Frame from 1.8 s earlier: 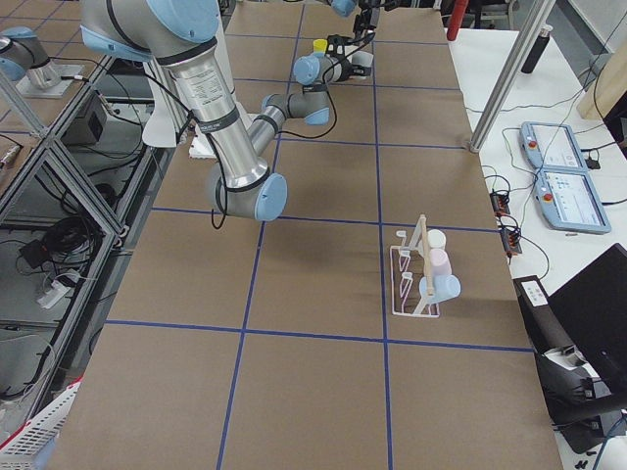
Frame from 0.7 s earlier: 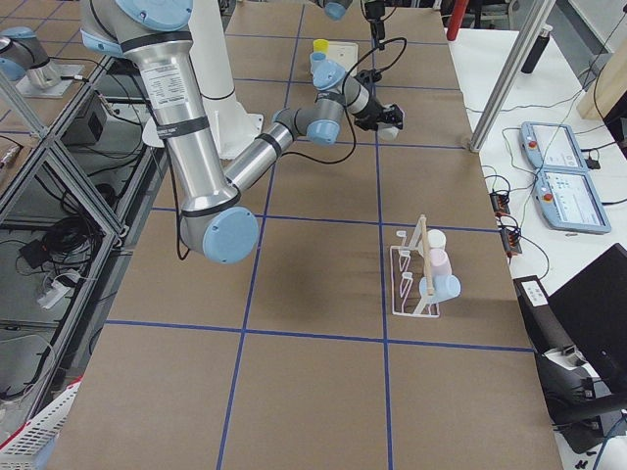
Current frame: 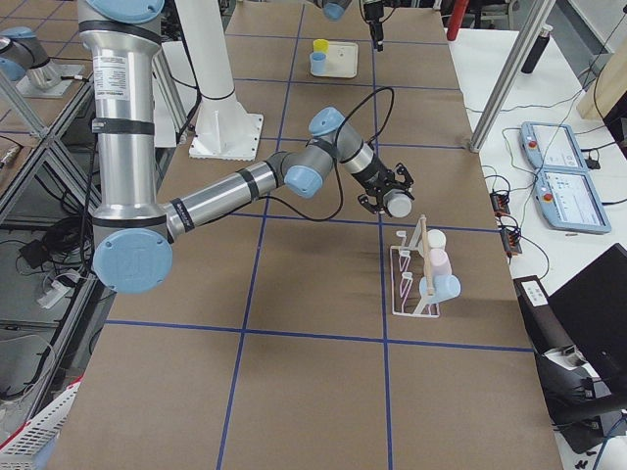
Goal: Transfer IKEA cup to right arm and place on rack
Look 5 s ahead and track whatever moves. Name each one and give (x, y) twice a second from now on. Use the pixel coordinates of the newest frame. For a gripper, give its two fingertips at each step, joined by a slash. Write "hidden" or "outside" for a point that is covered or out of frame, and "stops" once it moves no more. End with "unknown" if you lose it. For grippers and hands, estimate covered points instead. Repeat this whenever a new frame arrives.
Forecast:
grey cup: (397, 203) (408, 233) (411, 240) (413, 243) (413, 244) (413, 246) (406, 256) (401, 264) stops
robot's left gripper: (377, 48)/(380, 51) (377, 49)/(380, 51) (377, 49)/(380, 51) (377, 49)/(380, 51) (377, 49)/(380, 51) (377, 49)/(380, 51) (377, 49)/(380, 51) (377, 49)/(380, 51) (374, 47)/(377, 49) (368, 34)/(368, 39) (356, 24)/(354, 30)
robot's right gripper: (392, 207)/(411, 193) (401, 245)/(419, 226) (411, 258)/(426, 239) (412, 255)/(425, 237) (412, 257)/(425, 239) (412, 259)/(425, 241) (410, 262)/(424, 244) (407, 261)/(424, 239) (415, 235)/(433, 212) (404, 208)/(427, 188) (383, 181)/(408, 180)

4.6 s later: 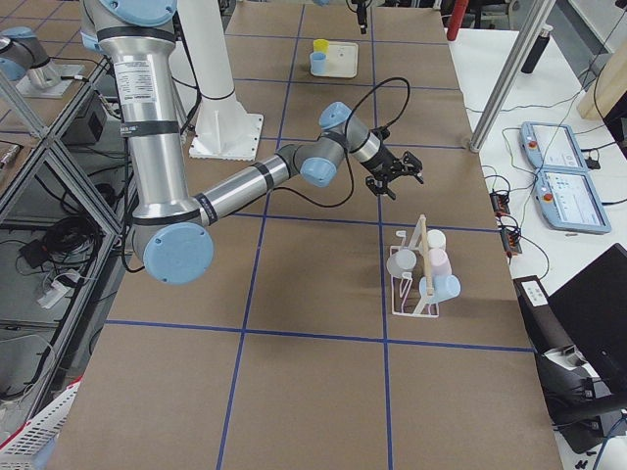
yellow cup: (320, 49) (320, 49) (320, 49) (320, 49) (320, 49) (320, 49) (325, 46) (339, 39) (353, 32) (360, 34) (364, 38)
robot's left gripper: (367, 30)/(366, 35) (351, 21)/(348, 29) (338, 23)/(334, 31) (328, 30)/(324, 39) (324, 34)/(319, 43) (322, 41)/(321, 43) (321, 41)/(320, 41) (333, 27)/(333, 27) (350, 23)/(350, 24) (361, 21)/(361, 21) (361, 29)/(361, 29)
robot's right gripper: (399, 202)/(424, 184) (374, 175)/(398, 179) (348, 157)/(366, 171) (339, 142)/(356, 155) (337, 141)/(355, 154) (337, 140)/(355, 153) (343, 138)/(361, 149) (349, 136)/(368, 146) (359, 126)/(380, 135) (360, 106)/(381, 113) (354, 89)/(374, 95)

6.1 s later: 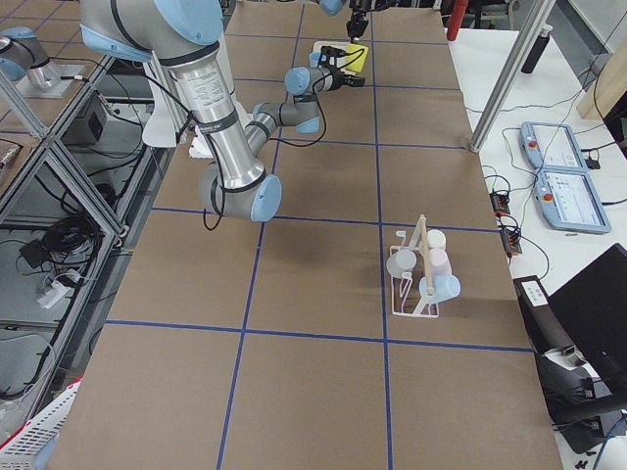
yellow cup: (356, 58) (355, 59) (354, 61) (355, 62) (356, 62) (363, 86) (371, 116) (379, 145) (385, 186) (391, 227) (397, 268)
robot's left gripper: (354, 49)/(354, 49) (352, 53)/(352, 53) (351, 56)/(352, 56) (351, 56)/(352, 56) (352, 51)/(360, 49) (364, 49)/(372, 48) (367, 47)/(372, 49) (370, 41)/(373, 44) (373, 33)/(374, 37) stops
robot's right gripper: (345, 75)/(364, 80) (344, 70)/(364, 75) (346, 68)/(364, 71) (349, 67)/(364, 70) (351, 69)/(365, 72) (364, 76)/(378, 76) (371, 102)/(387, 95) (378, 146)/(394, 134) (384, 193)/(401, 177) (394, 244)/(410, 228) (397, 284)/(413, 270)

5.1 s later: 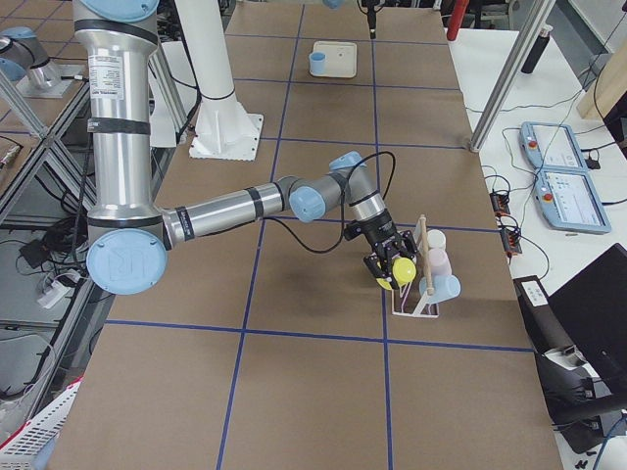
yellow cup: (398, 273) (408, 271) (413, 273) (413, 277) (411, 282) (405, 287) (397, 298) (390, 309) (382, 320) (373, 327) (364, 333)
robot's right gripper: (397, 287)/(413, 273) (406, 288)/(422, 274) (414, 286)/(430, 273) (414, 293)/(430, 281) (412, 293)/(428, 281) (407, 290)/(428, 274) (410, 284)/(431, 268) (412, 282)/(432, 265) (416, 271)/(436, 253) (412, 262)/(433, 242) (387, 264)/(414, 246)

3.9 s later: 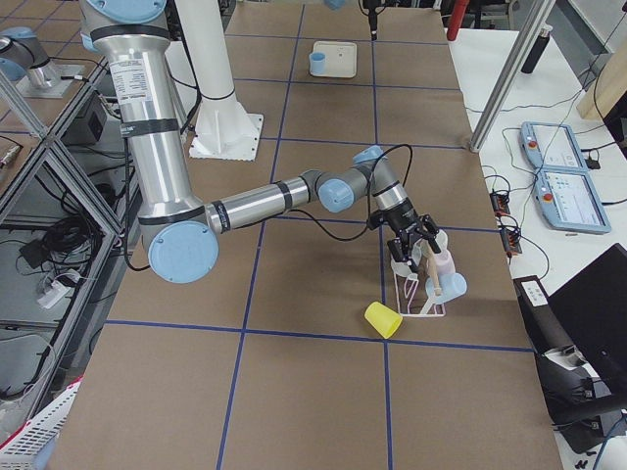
yellow cup: (383, 319) (374, 326) (365, 332) (356, 339) (355, 340) (355, 340) (355, 340) (355, 341) (359, 336) (369, 323) (379, 310)
robot's right gripper: (416, 272)/(436, 255) (414, 262)/(435, 243) (390, 263)/(417, 244) (357, 289)/(389, 275) (334, 316)/(367, 307) (340, 317)/(369, 304) (338, 329)/(364, 315) (334, 339)/(359, 323) (336, 343)/(361, 327) (347, 340)/(365, 327) (367, 321)/(387, 308)

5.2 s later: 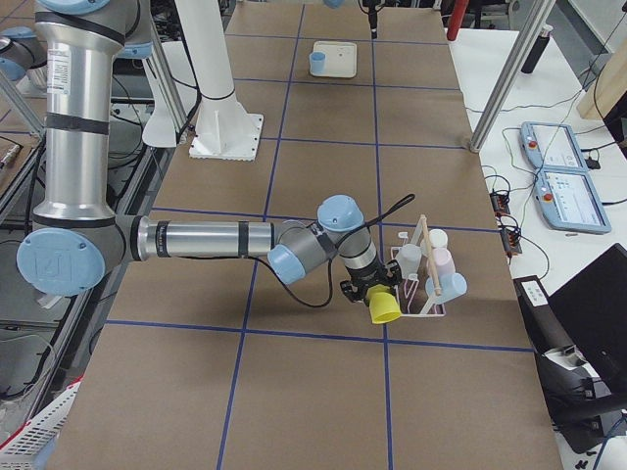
yellow cup: (383, 305) (388, 292) (394, 280) (402, 271) (422, 276) (427, 271) (426, 267) (420, 273) (412, 281) (409, 285) (409, 285)
robot's right gripper: (368, 308)/(391, 298) (368, 286)/(393, 284) (378, 264)/(400, 273) (392, 258)/(410, 275) (419, 262)/(434, 282) (422, 255)/(435, 276) (420, 257)/(433, 276) (418, 259)/(430, 278) (414, 258)/(428, 278) (409, 254)/(427, 278) (411, 224)/(429, 248)

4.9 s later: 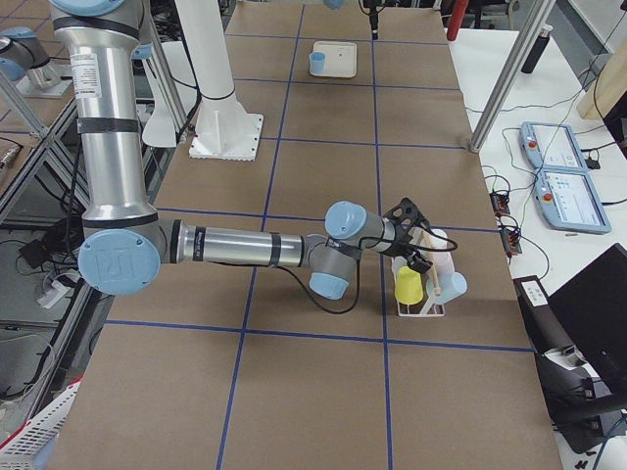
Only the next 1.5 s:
robot's left gripper: (374, 34)/(374, 38) (361, 25)/(359, 32) (343, 26)/(342, 34) (328, 42)/(326, 49)
robot's right gripper: (412, 232)/(429, 255) (394, 187)/(412, 207) (372, 176)/(390, 192) (363, 164)/(382, 177)

